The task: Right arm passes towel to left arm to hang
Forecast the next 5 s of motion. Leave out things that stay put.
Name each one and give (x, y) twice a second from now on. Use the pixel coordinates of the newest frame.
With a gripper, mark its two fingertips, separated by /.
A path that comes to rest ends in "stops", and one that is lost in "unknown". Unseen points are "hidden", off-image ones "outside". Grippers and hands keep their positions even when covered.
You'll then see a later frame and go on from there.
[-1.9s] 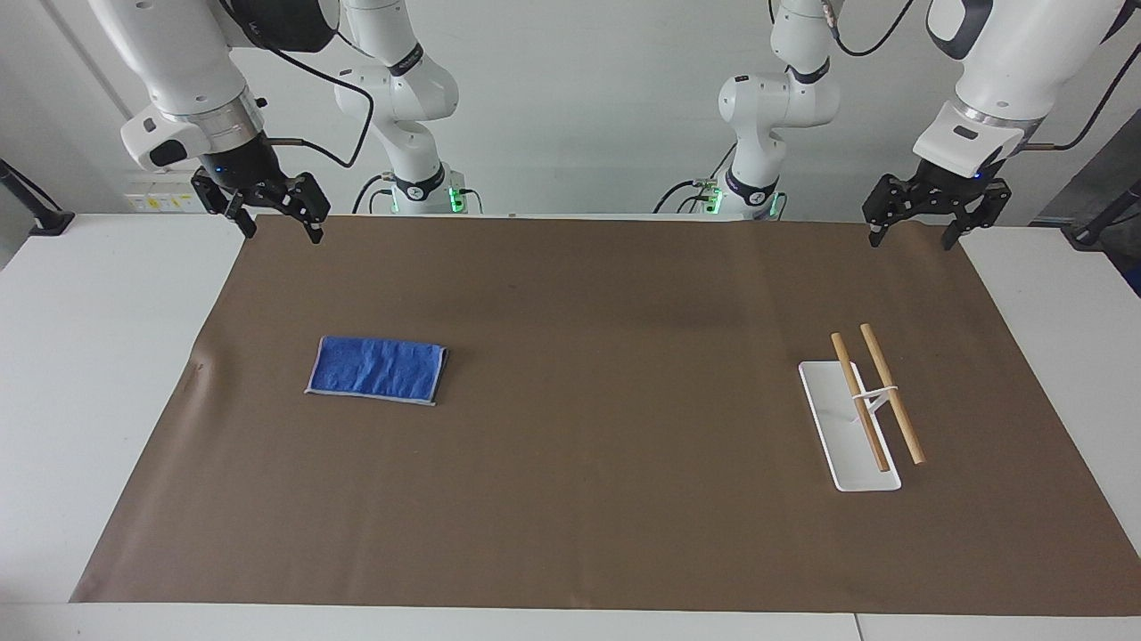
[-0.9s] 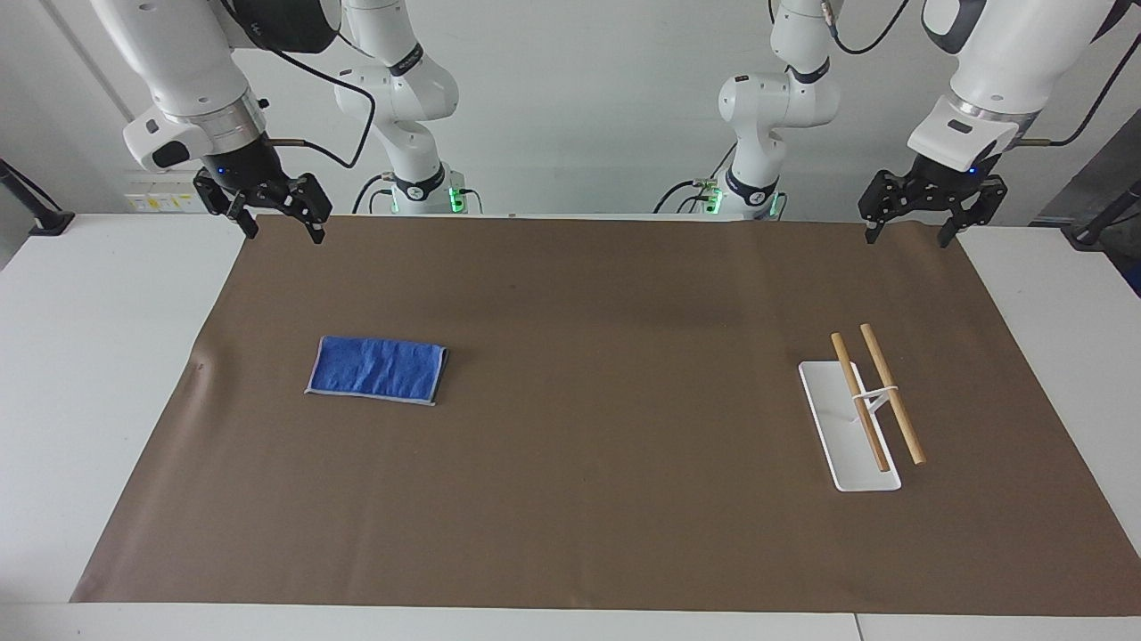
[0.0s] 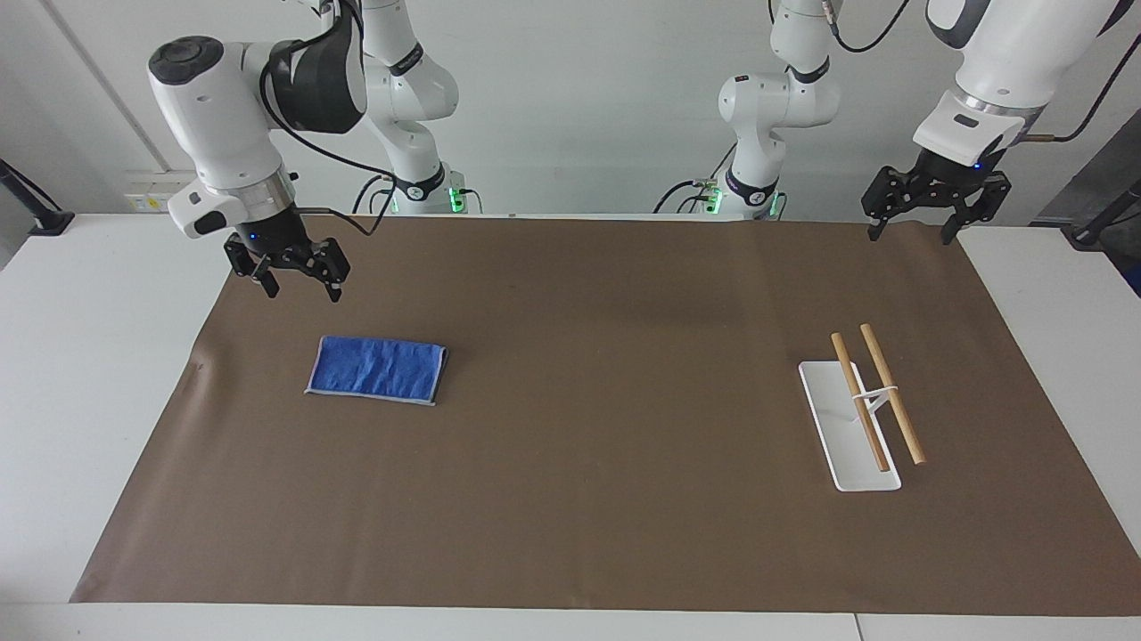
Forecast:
blue towel: (376, 369) (376, 369) (376, 369) (381, 373) (387, 381) (402, 382) (455, 364) (531, 328) (613, 278) (669, 249) (679, 245)
robot's left gripper: (877, 236)/(944, 239) (877, 236)/(944, 239) (875, 236)/(942, 239) (875, 236)/(941, 239) (874, 236)/(940, 239) (874, 236)/(940, 239) (874, 236)/(940, 239) (873, 236)/(939, 239) (855, 238)/(919, 240) (786, 241)/(830, 236) (754, 252)/(772, 235)
robot's right gripper: (277, 294)/(335, 298) (308, 357)/(361, 357) (334, 377)/(382, 376) (345, 381)/(383, 379) (365, 383)/(367, 383) (372, 376)/(375, 376) (434, 358)/(436, 357) (511, 322)/(512, 321) (602, 267)/(603, 266) (667, 234)/(668, 233) (665, 236)/(666, 234)

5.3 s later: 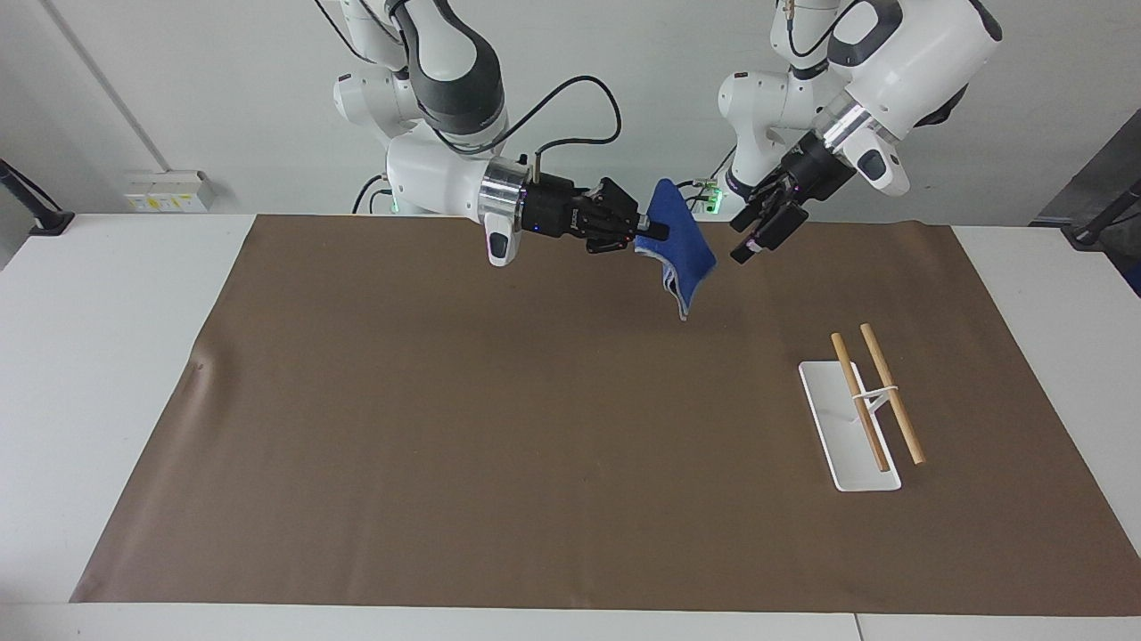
blue towel: (678, 246) (687, 237) (684, 235) (684, 238) (702, 265) (729, 294) (769, 318) (832, 362) (874, 395) (888, 399) (896, 402)
robot's left gripper: (738, 259)/(735, 230) (728, 273)/(709, 242) (707, 266)/(695, 249) (700, 256)/(700, 255) (727, 264)/(726, 263) (750, 274)/(750, 273) (799, 309)/(798, 308) (862, 354)/(862, 353) (919, 379)/(918, 378) (954, 380)/(952, 380) (958, 380)/(952, 378)
robot's right gripper: (667, 235)/(667, 233) (676, 229)/(676, 227) (675, 230)/(675, 229) (674, 232)/(674, 230) (651, 259)/(658, 243) (543, 330)/(586, 296) (437, 359)/(494, 341) (391, 306)/(452, 305) (292, 262)/(353, 270) (231, 223)/(293, 230) (245, 224)/(306, 231)

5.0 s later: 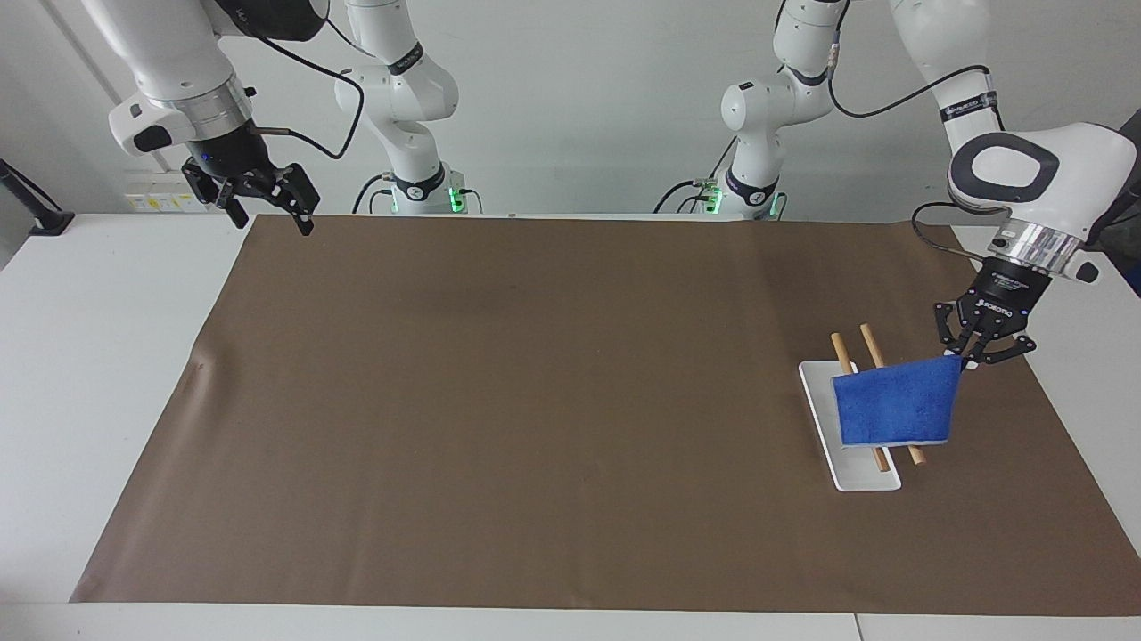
blue towel: (897, 402) (874, 422) stops
robot's left gripper: (957, 380)/(951, 378) (976, 382)/(942, 366) (979, 377)/(936, 355) (914, 352)/(884, 323) (859, 343)/(856, 309) (848, 318)/(889, 300) (862, 284)/(915, 275) (879, 253)/(940, 245) (882, 247)/(949, 251) (893, 245)/(961, 251) (885, 236)/(951, 240)

